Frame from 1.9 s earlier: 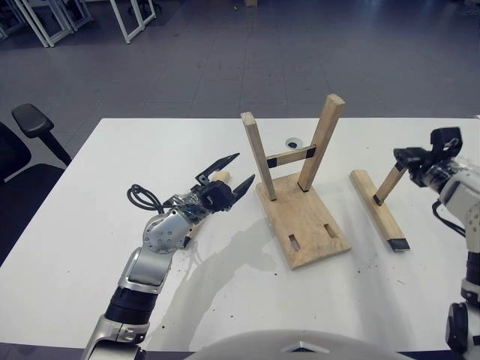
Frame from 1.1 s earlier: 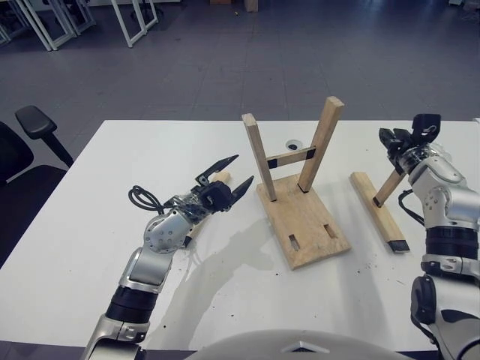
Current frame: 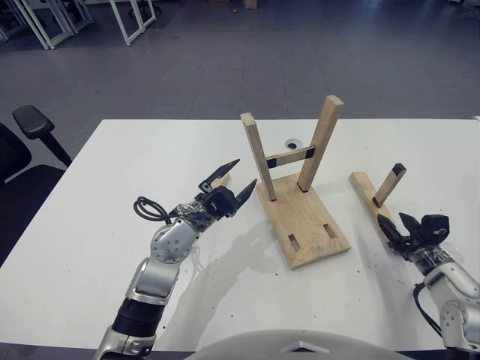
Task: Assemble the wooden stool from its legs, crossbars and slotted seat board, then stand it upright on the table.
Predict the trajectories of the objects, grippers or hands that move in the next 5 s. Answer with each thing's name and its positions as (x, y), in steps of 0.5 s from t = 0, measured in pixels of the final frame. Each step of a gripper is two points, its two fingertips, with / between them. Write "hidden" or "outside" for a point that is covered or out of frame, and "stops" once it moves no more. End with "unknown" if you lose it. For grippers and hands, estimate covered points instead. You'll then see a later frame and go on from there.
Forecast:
wooden stool seat with two legs: (299, 193) (299, 193) (299, 193) (299, 193) (299, 193) (299, 193) (299, 193) (299, 193) (299, 193) (301, 187) (290, 176)
wooden leg with crossbar: (382, 205) (383, 204) (404, 107) (350, 59) (301, 76) (294, 91) (288, 110) (283, 178) (291, 196) (301, 205) (294, 202)
left gripper: (240, 159)/(257, 178) (241, 157)/(259, 177) (235, 133)/(255, 142) (290, 113)/(304, 112) (304, 85)/(317, 82) (303, 120)/(317, 119) (295, 135)/(307, 137) (282, 189)/(294, 200) (287, 205)/(298, 219) (289, 208)/(299, 227) (282, 201)/(291, 220)
right gripper: (378, 214)/(399, 213) (378, 226)/(398, 224) (386, 143)/(410, 145) (343, 119)/(362, 120) (316, 143)/(332, 143) (313, 157)/(330, 157) (316, 181)/(332, 177) (334, 229)/(343, 218) (334, 237)/(343, 224) (325, 241)/(337, 227) (327, 238)/(338, 226)

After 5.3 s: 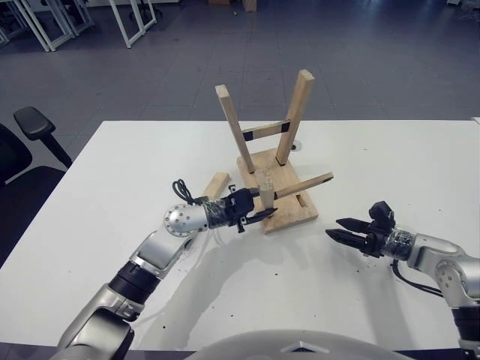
wooden stool seat with two legs: (273, 164) (268, 171) (268, 172) (268, 173) (278, 172) (281, 172) (281, 172) (281, 172) (281, 172) (281, 172) (271, 175)
wooden leg with crossbar: (279, 191) (275, 192) (274, 192) (274, 192) (282, 193) (283, 193) (283, 193) (283, 193) (283, 193) (283, 193) (239, 190)
slotted wooden leg: (201, 209) (201, 209) (201, 209) (200, 208) (207, 111) (294, 81) (362, 90) (368, 113) (387, 107) (374, 156) (345, 191)
left gripper: (266, 191)/(277, 209) (248, 195)/(257, 219) (196, 204)/(215, 218) (181, 219)/(201, 225) (182, 140)/(206, 144) (238, 121)/(260, 131) (282, 131)/(301, 145) (282, 140)/(296, 156) (221, 118)/(234, 126) (214, 168)/(234, 173) (219, 183)/(239, 189)
right gripper: (325, 231)/(336, 220) (323, 230)/(333, 220) (321, 227)/(332, 217) (320, 224)/(331, 215) (349, 143)/(362, 144) (355, 105)/(350, 120) (348, 105)/(330, 116) (338, 128)/(324, 121) (354, 114)/(349, 111) (346, 166)/(354, 162) (317, 208)/(324, 197)

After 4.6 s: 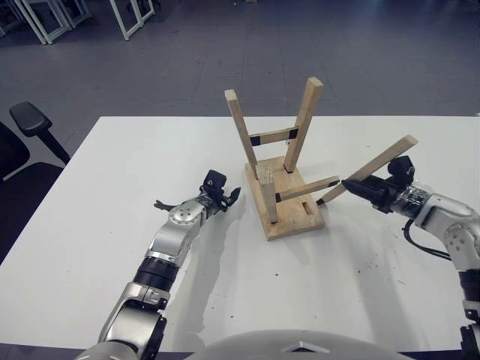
wooden stool seat with two legs: (281, 172) (269, 175) (274, 166) (280, 156) (283, 152) (283, 152) (288, 150) (294, 144) (299, 140) (299, 140) (295, 144)
wooden leg with crossbar: (283, 193) (228, 189) (234, 173) (241, 157) (243, 150) (242, 149) (244, 146) (253, 140) (259, 136) (259, 136) (236, 128)
slotted wooden leg: (368, 169) (340, 196) (324, 185) (308, 173) (303, 167) (296, 166) (296, 168) (305, 161) (311, 155) (311, 155) (267, 159)
left gripper: (220, 182)/(241, 187) (218, 183)/(239, 189) (179, 123)/(206, 133) (141, 62)/(174, 76) (242, 119)/(259, 141) (276, 136)/(285, 162) (227, 64)/(255, 93) (194, 42)/(229, 68) (182, 42)/(217, 64) (192, 61)/(224, 85) (240, 158)/(252, 183)
right gripper: (341, 182)/(352, 177) (311, 215)/(317, 202) (300, 203)/(309, 189) (289, 191)/(300, 176) (285, 185)/(297, 170) (281, 184)/(294, 169) (282, 184)/(296, 168) (294, 83)/(316, 72) (295, 56)/(320, 46) (334, 100)/(361, 86) (265, 161)/(281, 130)

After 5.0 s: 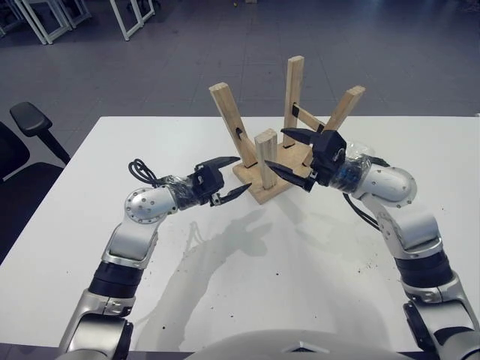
wooden stool seat with two legs: (295, 144) (295, 144) (303, 150) (300, 162) (293, 175) (293, 177) (308, 187) (294, 178) (293, 179) (291, 180) (290, 181)
wooden leg with crossbar: (236, 128) (236, 128) (242, 130) (236, 136) (232, 142) (235, 142) (244, 168) (232, 174) (233, 184) (235, 180) (237, 176)
slotted wooden leg: (267, 159) (267, 159) (267, 163) (247, 174) (228, 185) (227, 184) (240, 148) (231, 147) (228, 152) (229, 149) (230, 146)
left gripper: (240, 158)/(252, 183) (252, 144)/(266, 168) (259, 150)/(271, 164) (239, 161)/(251, 173) (217, 169)/(229, 185) (215, 168)/(227, 184) (236, 134)/(246, 137) (218, 134)/(223, 137) (199, 140)/(202, 151) (214, 167)/(220, 180) (229, 193)/(238, 208)
right gripper: (265, 161)/(281, 130) (308, 142)/(329, 116) (330, 147)/(352, 124) (357, 160)/(373, 138) (339, 175)/(346, 147) (325, 184)/(337, 169) (330, 119)/(337, 122) (335, 153)/(337, 144) (347, 163)/(356, 159) (335, 183)/(345, 171) (323, 203)/(334, 183)

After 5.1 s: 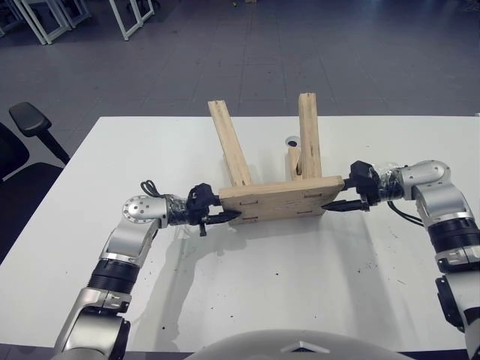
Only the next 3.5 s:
wooden stool seat with two legs: (289, 182) (284, 163) (292, 99) (289, 89) stops
wooden leg with crossbar: (237, 175) (237, 169) (242, 132) (239, 118) stops
slotted wooden leg: (230, 146) (231, 131) (248, 109) (263, 137) stops
left gripper: (232, 199)/(241, 214) (220, 162)/(228, 172) (229, 84)/(236, 76) (227, 82)/(237, 71) (187, 80)/(205, 72) (196, 131)/(223, 133) (203, 142)/(234, 146) (202, 126)/(234, 132)
right gripper: (321, 207)/(332, 185) (332, 164)/(340, 155) (339, 78)/(343, 81) (322, 104)/(326, 86) (337, 97)/(366, 102) (334, 133)/(376, 131) (327, 152)/(369, 147) (325, 147)/(368, 144)

